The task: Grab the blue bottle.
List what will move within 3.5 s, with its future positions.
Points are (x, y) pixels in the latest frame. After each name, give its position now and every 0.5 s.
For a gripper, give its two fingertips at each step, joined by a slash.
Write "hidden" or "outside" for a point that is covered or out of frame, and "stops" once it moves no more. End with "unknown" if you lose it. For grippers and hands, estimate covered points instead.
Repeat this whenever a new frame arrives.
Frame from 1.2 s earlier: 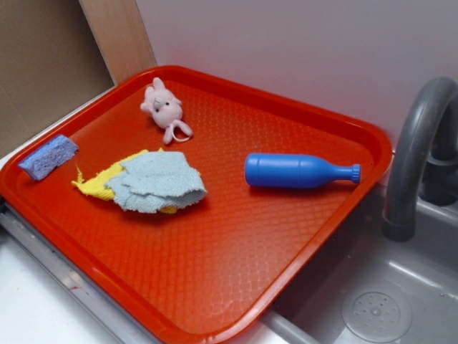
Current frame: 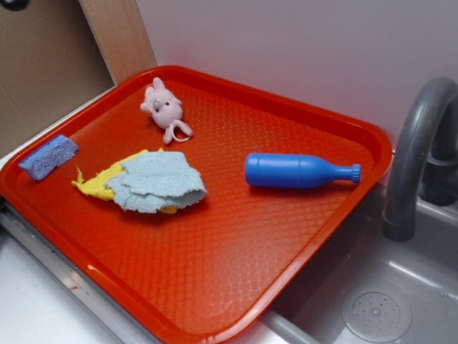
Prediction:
blue plastic bottle: (299, 171) (299, 171) (299, 171) (299, 171) (303, 172) (294, 176) (192, 85) (82, 9)
robot's right gripper: outside/(27, 1) (140, 10)/(142, 38) (237, 94)/(231, 132) (270, 150)/(261, 188) (275, 167)/(267, 203) (277, 175)/(272, 207) (175, 91)/(188, 106) (72, 21)/(96, 25)

